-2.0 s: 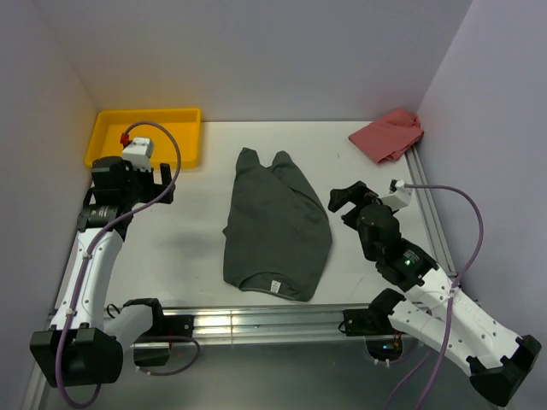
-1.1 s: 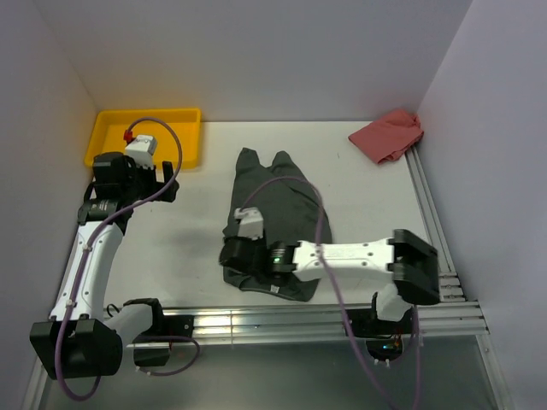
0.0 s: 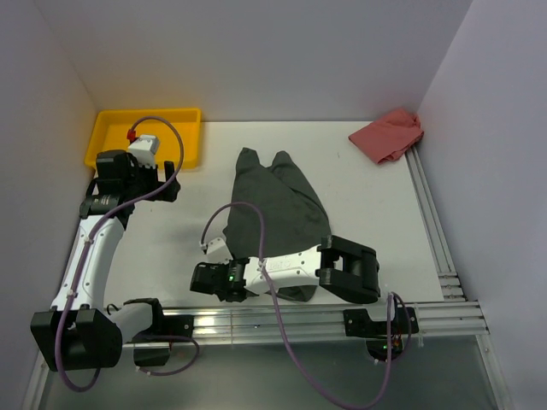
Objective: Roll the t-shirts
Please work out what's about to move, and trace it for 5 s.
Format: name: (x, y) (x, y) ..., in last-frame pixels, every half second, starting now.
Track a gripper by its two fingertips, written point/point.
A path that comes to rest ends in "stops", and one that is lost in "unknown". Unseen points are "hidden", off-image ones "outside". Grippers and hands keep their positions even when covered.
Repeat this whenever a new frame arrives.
dark green t-shirt: (275, 231) (275, 230) (280, 221) (291, 218) (297, 220) (300, 221) (303, 221) (298, 209) (280, 178) (276, 186) (282, 230)
robot's left gripper: (152, 182)/(179, 186) (153, 182)/(180, 186) (163, 184)/(188, 189) (206, 183)/(226, 192) (221, 175)/(238, 181) (227, 162)/(244, 166) (234, 168)/(237, 168) (229, 152)/(229, 152) (172, 96)/(172, 96) (165, 94)/(165, 94) (182, 172)/(182, 172)
robot's right gripper: (226, 287)/(237, 281) (237, 279)/(237, 279) (277, 242)/(277, 242) (329, 241)/(329, 241) (345, 235)/(345, 235) (353, 234)/(353, 234) (357, 234)/(357, 234) (370, 217)/(370, 217) (402, 169)/(402, 169) (407, 159)/(407, 159) (354, 210)/(354, 210)

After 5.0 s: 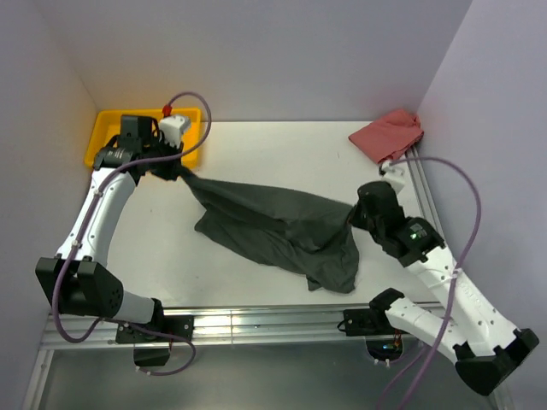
dark green t-shirt: (282, 229) (274, 241) (274, 241) (275, 242) (275, 242) (275, 242) (275, 239) (274, 224) (278, 217) (258, 198) (286, 110)
robot's left gripper: (182, 172)/(182, 172) (155, 217)/(155, 217) (167, 220)/(167, 220) (168, 212)/(168, 212) (168, 212)/(168, 212) (167, 212)/(167, 212) (167, 212)/(167, 212) (156, 184)/(156, 184) (150, 169)/(150, 169) (154, 107)/(154, 107) (170, 63)/(170, 63)
robot's right gripper: (354, 211)/(354, 211) (350, 234)/(350, 234) (339, 223)/(339, 223) (334, 203)/(344, 208) (318, 218)/(326, 223) (318, 224)/(328, 230) (322, 224)/(322, 224) (337, 184)/(337, 184) (365, 176)/(365, 176) (354, 126)/(354, 126) (366, 54)/(366, 54)

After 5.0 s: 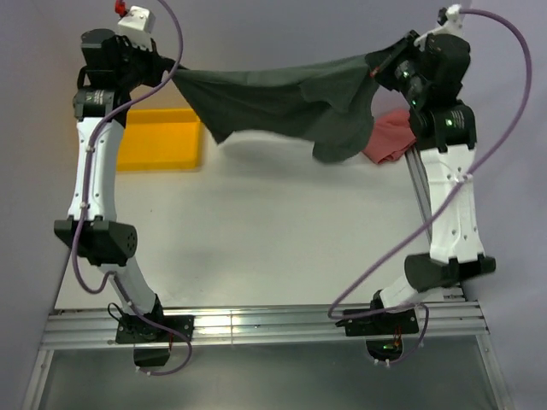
dark green t-shirt: (288, 102) (280, 161) (273, 204) (272, 203) (267, 211) stops
robot's left gripper: (167, 63)/(167, 63) (181, 186)/(181, 186) (178, 229)/(178, 229) (174, 238)/(174, 238) (170, 236)/(181, 243) (159, 226)/(173, 234) (154, 238)/(163, 242) (152, 239)/(162, 244) (152, 240)/(162, 244) (153, 245)/(163, 249) (155, 246)/(164, 250)
robot's right gripper: (369, 56)/(369, 56) (350, 206)/(350, 206) (345, 235)/(345, 235) (350, 240)/(350, 240) (347, 237)/(356, 246) (342, 241)/(350, 249) (313, 270)/(323, 274) (310, 275)/(320, 279) (311, 278)/(321, 282) (314, 277)/(314, 277) (321, 280)/(321, 280)

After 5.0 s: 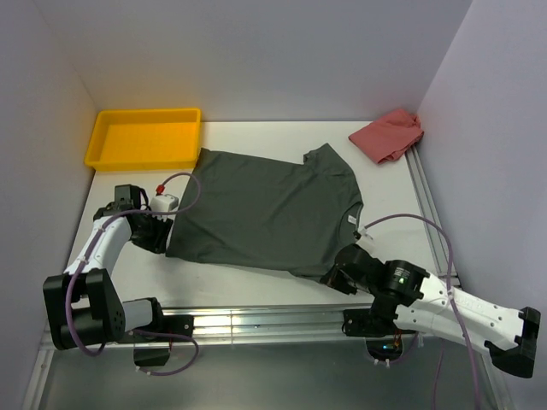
dark green t-shirt: (268, 214) (273, 221) (274, 222) (274, 222) (278, 225) (277, 224) (277, 223) (277, 223) (277, 223) (277, 220) (276, 216)
robot's left gripper: (155, 246)/(165, 250) (159, 249)/(170, 254) (166, 259)/(176, 266) (175, 266)/(176, 266) (175, 253)/(175, 253) (174, 245)/(174, 245) (177, 236)/(177, 236) (179, 235)/(179, 235) stops
robot's right gripper: (322, 281)/(322, 281) (331, 292)/(331, 292) (324, 290)/(324, 290) (323, 284)/(323, 284) (326, 272)/(328, 272) (324, 272)/(329, 273) (322, 298)/(328, 298) (321, 310)/(333, 310) (322, 310)/(329, 310) (321, 288)/(321, 288) (333, 260)/(333, 260)

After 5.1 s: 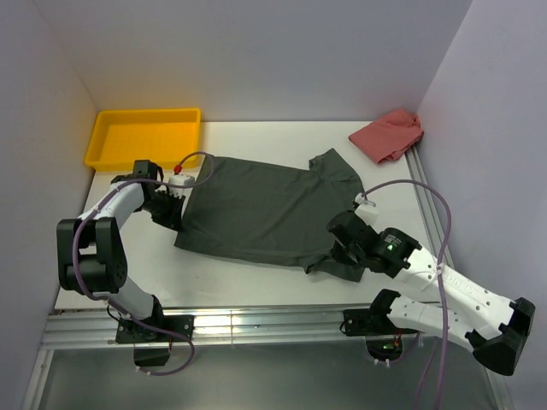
robot's left gripper: (182, 230)/(182, 230) (181, 226)/(186, 228) (181, 230)/(186, 232) (185, 236)/(190, 238) (183, 239)/(187, 240) (185, 236)/(185, 236) (186, 216)/(186, 216) (192, 203)/(192, 203) (195, 200)/(195, 200) (189, 195)/(199, 196) (186, 186)/(196, 188)
robot's right gripper: (335, 252)/(335, 252) (330, 245)/(330, 245) (329, 244)/(329, 244) (329, 245)/(329, 245) (329, 245)/(329, 245) (331, 243)/(331, 243) (341, 237)/(341, 237) (342, 228)/(342, 228) (341, 220)/(341, 220) (336, 213)/(347, 218) (315, 223)/(325, 227)

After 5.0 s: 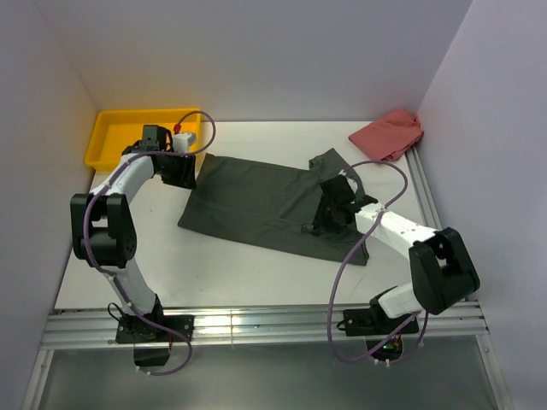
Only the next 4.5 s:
robot's left gripper: (186, 185)/(196, 187) (185, 186)/(195, 188) (185, 189)/(194, 191) (185, 191)/(194, 193) (185, 192)/(194, 195) (185, 194)/(194, 197) (182, 198)/(196, 202) (165, 211)/(181, 216) (176, 222)/(190, 226) (181, 221)/(192, 223)
robot's right gripper: (315, 224)/(325, 227) (314, 211)/(315, 211) (323, 209)/(331, 212) (330, 211)/(338, 214) (336, 212)/(336, 212) (347, 207)/(347, 207) (344, 199)/(355, 205) (353, 219)/(367, 228) (353, 247)/(368, 260) (355, 243)/(366, 255)

